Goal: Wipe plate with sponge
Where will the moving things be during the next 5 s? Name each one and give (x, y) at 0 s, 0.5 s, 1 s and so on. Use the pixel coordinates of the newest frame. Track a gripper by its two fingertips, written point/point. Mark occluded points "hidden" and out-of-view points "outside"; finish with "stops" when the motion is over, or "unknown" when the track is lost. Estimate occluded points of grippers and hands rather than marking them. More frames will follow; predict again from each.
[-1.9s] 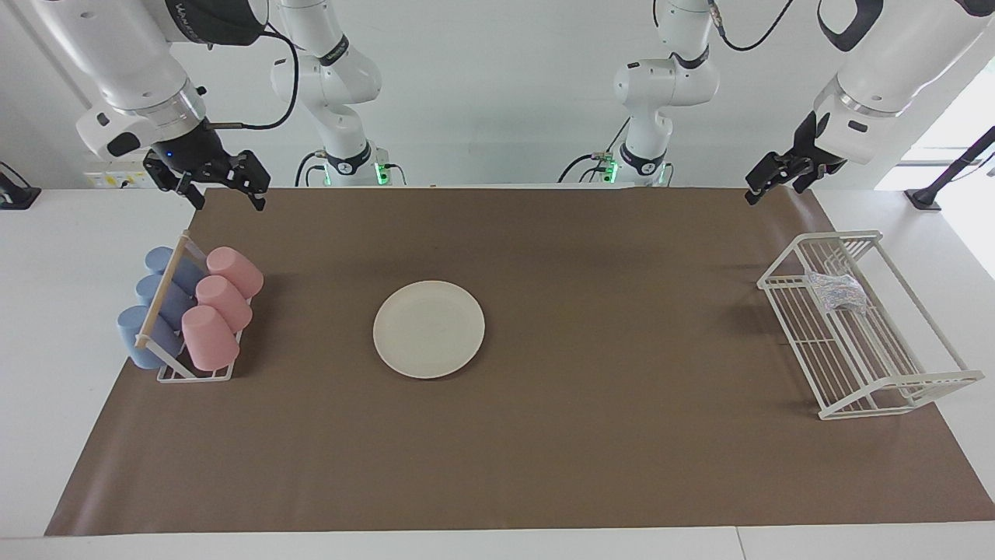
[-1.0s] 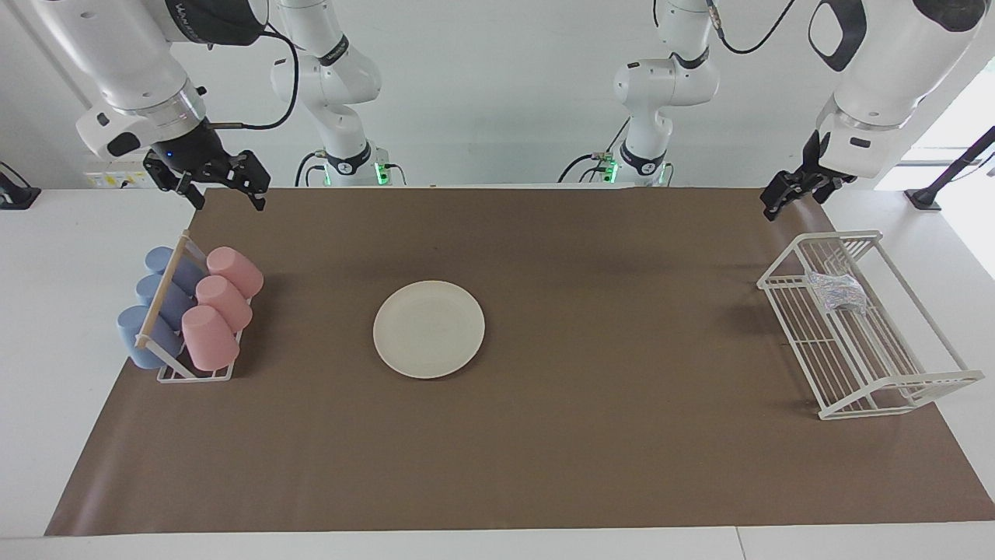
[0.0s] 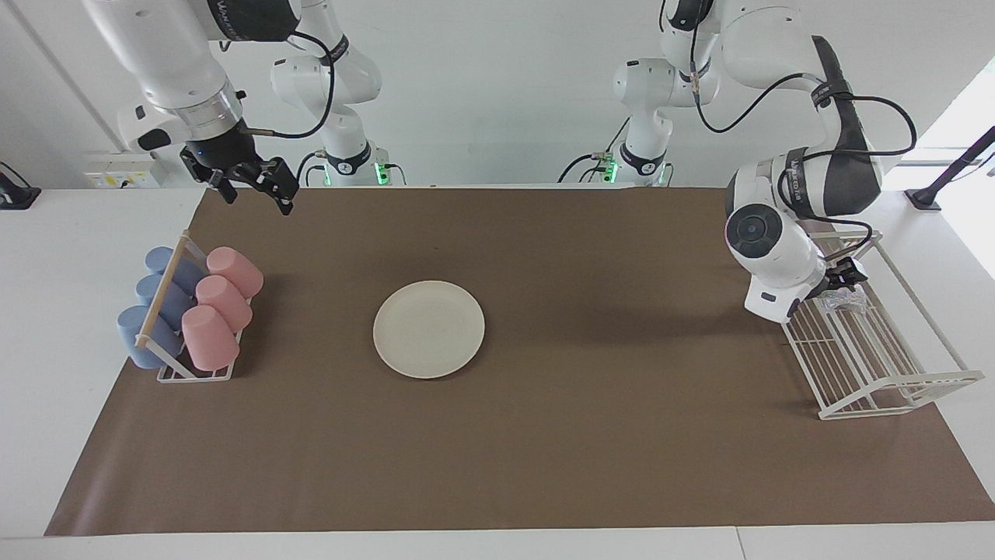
silver mesh sponge: (836, 291) (836, 291) (836, 291) (838, 292) (809, 274) (737, 249) (681, 221) (618, 188) (577, 166) (547, 152) (538, 147)
robot's left gripper: (799, 305)/(851, 287) (798, 311)/(850, 294) (810, 306)/(851, 293) (831, 300)/(835, 299) (822, 291)/(826, 290) (742, 255)/(745, 254) (699, 228)/(700, 228) (636, 193)/(637, 194) (584, 170)/(584, 172) (553, 156)/(553, 158) (550, 151)/(550, 154)
robot's right gripper: (234, 200)/(286, 211) (260, 195)/(308, 213) (268, 194)/(314, 213) (286, 191)/(329, 211) (287, 191)/(330, 211) (306, 186)/(345, 209) (339, 176)/(368, 205) (381, 161)/(403, 194) (465, 125)/(485, 158) (502, 123)/(521, 154) (505, 125)/(522, 156)

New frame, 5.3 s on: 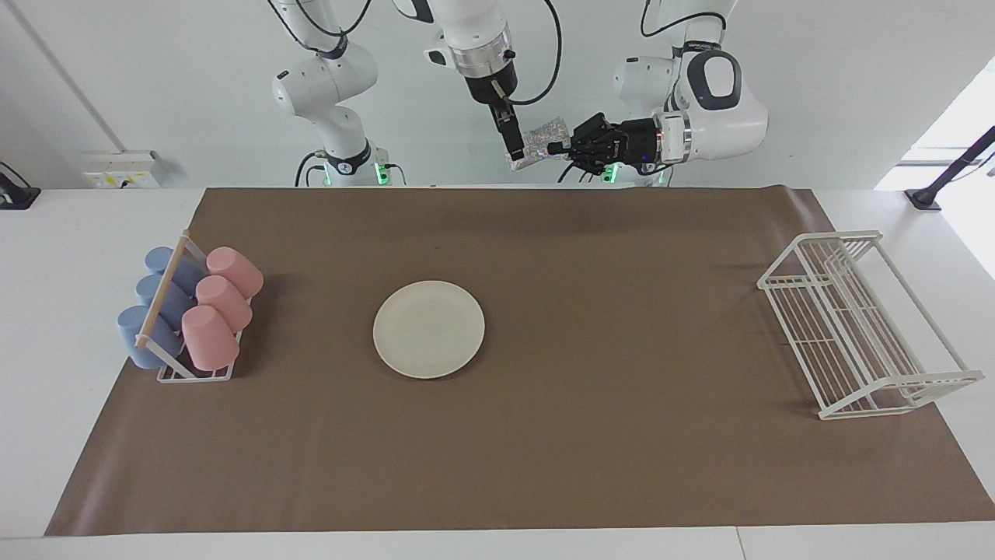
silver mesh sponge: (538, 145) (538, 143) (539, 141) (540, 139) (541, 137) (527, 147) (482, 204) (462, 258) (453, 304) (409, 327) (427, 321)
robot's left gripper: (551, 149)/(551, 152) (551, 148)/(551, 151) (552, 147)/(552, 149) (552, 145)/(552, 147) (552, 141)/(551, 143) (558, 133)/(557, 154) (568, 134)/(571, 167) (580, 153)/(592, 182) (607, 164)/(627, 188) (644, 175)/(673, 193) (672, 190)/(708, 203)
robot's right gripper: (505, 126)/(518, 159) (534, 123)/(544, 154) (527, 126)/(535, 157) (534, 133)/(541, 157) (538, 145)/(540, 150) (536, 145)/(538, 148) (470, 208)/(472, 211) (461, 292)/(463, 295) (450, 312)/(452, 315) (408, 330)/(410, 333) (426, 326)/(428, 329)

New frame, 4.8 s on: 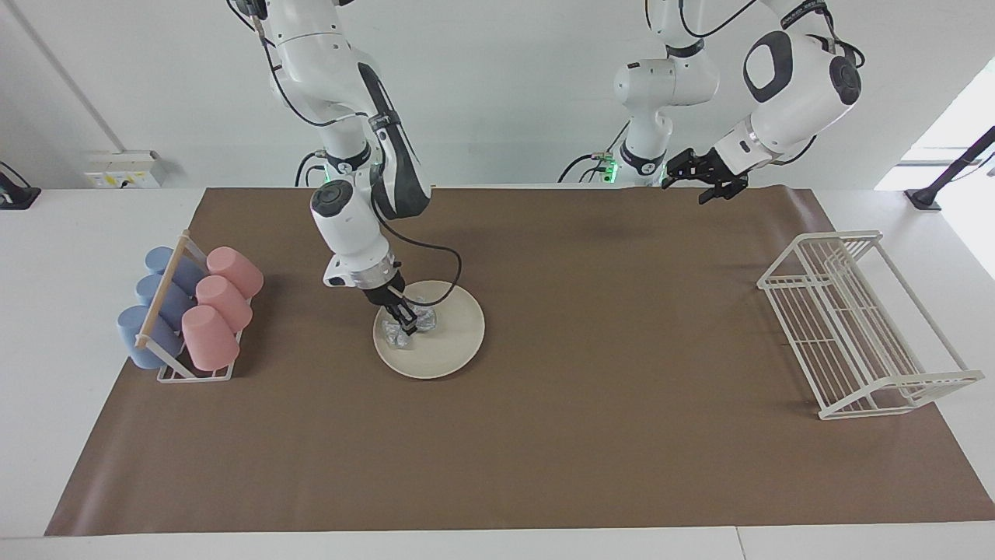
silver mesh sponge: (410, 327) (449, 314) (409, 330) (419, 325) (456, 309) (452, 287) (436, 214) (449, 171) (469, 157) (477, 153) (477, 152)
robot's left gripper: (665, 186)/(700, 200) (676, 196)/(713, 203) (677, 197)/(713, 204) (677, 198)/(713, 204) (677, 198)/(713, 204) (677, 198)/(713, 204) (661, 196)/(692, 203) (623, 172)/(639, 189) (574, 143)/(583, 168) (531, 135)/(535, 161) (511, 142)/(515, 160)
robot's right gripper: (408, 331)/(411, 333) (449, 318)/(452, 321) (409, 334)/(412, 337) (415, 333)/(418, 335) (453, 316)/(456, 319) (454, 300)/(457, 302) (441, 227)/(443, 230) (439, 177)/(441, 180) (468, 165)/(469, 169) stops

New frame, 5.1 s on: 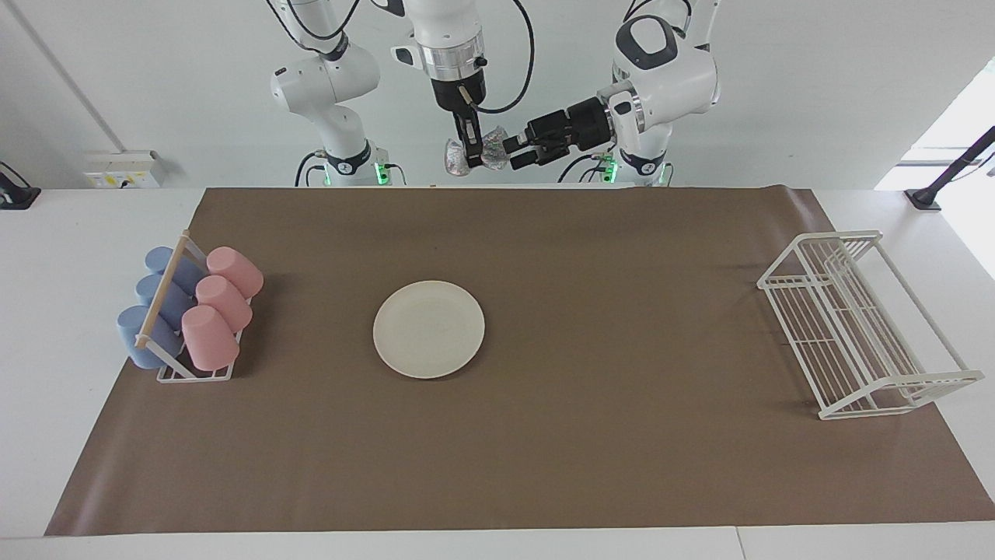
silver mesh sponge: (477, 152) (477, 152) (477, 153) (480, 158) (490, 175) (536, 203) (622, 223) (675, 233) (712, 234) (769, 235) (822, 263)
robot's left gripper: (506, 146)/(511, 163) (490, 149)/(495, 159) (489, 152)/(490, 153) (491, 153)/(491, 154) (500, 165)/(501, 166) (548, 198)/(550, 198) (627, 217)/(630, 216) (678, 229)/(681, 228) (709, 231)/(712, 229) (762, 233)/(765, 231) (814, 262)/(817, 260)
robot's right gripper: (474, 162)/(475, 166) (474, 162)/(475, 166) (474, 162)/(475, 166) (463, 154)/(472, 176) (405, 170)/(441, 192) (333, 199)/(384, 204) (275, 216)/(329, 213) (260, 216)/(316, 213) (236, 217)/(294, 212) (212, 216)/(271, 210) (210, 210)/(266, 213)

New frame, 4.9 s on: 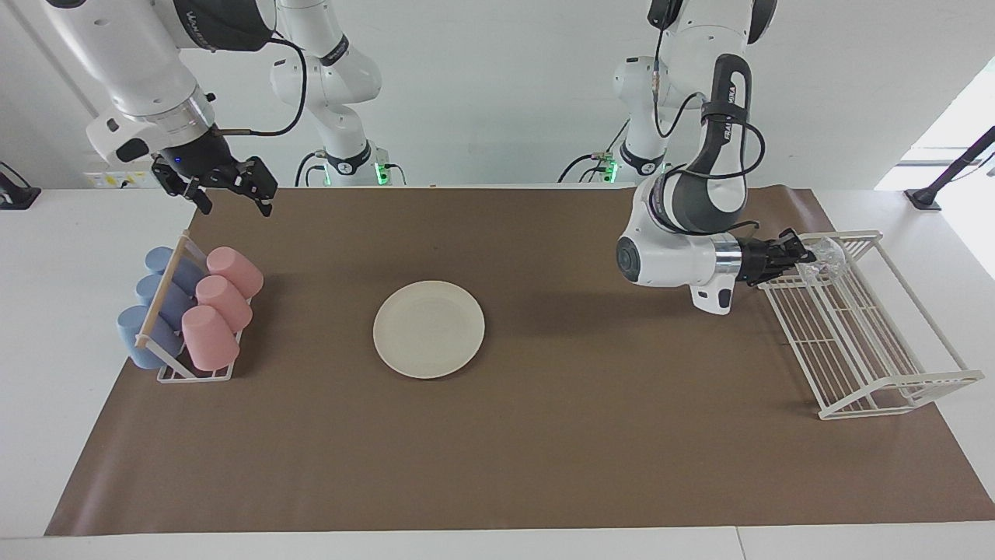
silver mesh sponge: (819, 260) (840, 287) stops
robot's left gripper: (809, 258)/(812, 255) (835, 287)/(838, 285) (828, 293)/(831, 290) (817, 301)/(841, 282) (807, 306)/(844, 276) (785, 310)/(826, 277) (772, 274)/(815, 244) (751, 205)/(794, 189) (742, 202)/(783, 190) (740, 191)/(786, 184) (749, 194)/(796, 186)

